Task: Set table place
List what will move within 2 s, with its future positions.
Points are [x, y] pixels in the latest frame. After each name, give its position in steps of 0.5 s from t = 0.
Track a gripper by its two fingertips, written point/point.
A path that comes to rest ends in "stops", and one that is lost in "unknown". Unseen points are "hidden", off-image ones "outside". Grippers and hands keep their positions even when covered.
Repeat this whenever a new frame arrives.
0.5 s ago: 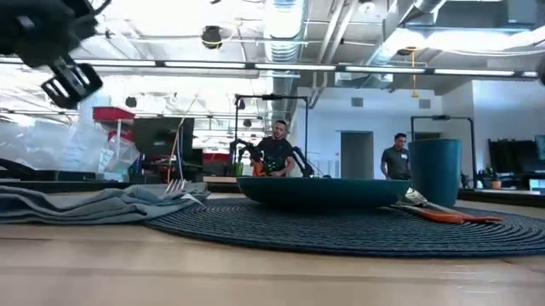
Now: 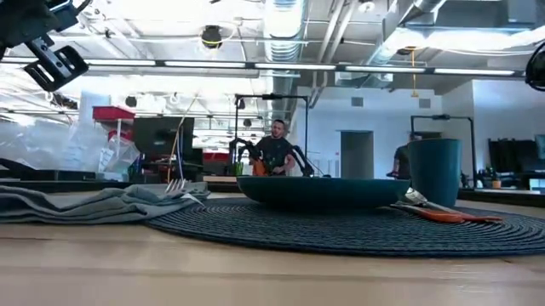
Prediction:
left gripper: [59, 87]/[66, 82] [54, 97]/[61, 92] [50, 104]/[57, 100] stops

